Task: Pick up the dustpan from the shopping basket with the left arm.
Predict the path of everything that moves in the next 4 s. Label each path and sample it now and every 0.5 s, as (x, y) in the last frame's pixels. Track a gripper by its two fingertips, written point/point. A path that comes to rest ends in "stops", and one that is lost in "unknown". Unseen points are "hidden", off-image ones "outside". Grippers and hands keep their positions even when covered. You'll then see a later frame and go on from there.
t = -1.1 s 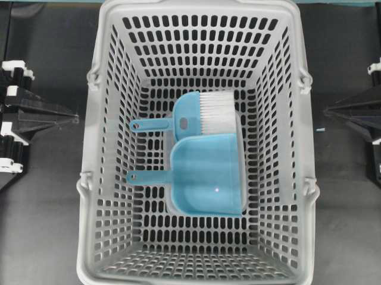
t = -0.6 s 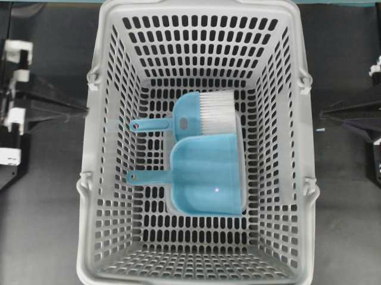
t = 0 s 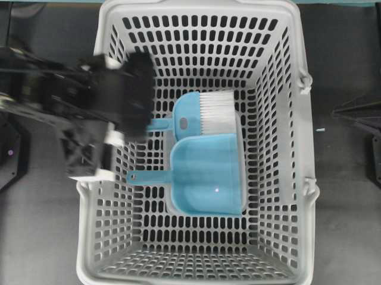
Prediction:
blue dustpan: (198, 175) (198, 175) (201, 170) (204, 165) (211, 152) (217, 137) (216, 138) (212, 135) (212, 135)
robot's left gripper: (141, 137)/(141, 142) (166, 140)/(161, 186) (161, 159)/(155, 200) (164, 168)/(163, 184) (179, 142)/(178, 160) (179, 136)/(178, 155) (176, 136)/(176, 156) (173, 135)/(173, 155) (173, 135)/(173, 155)
robot's right gripper: (344, 123)/(343, 114) (353, 124)/(352, 115) (356, 124)/(355, 115) stops

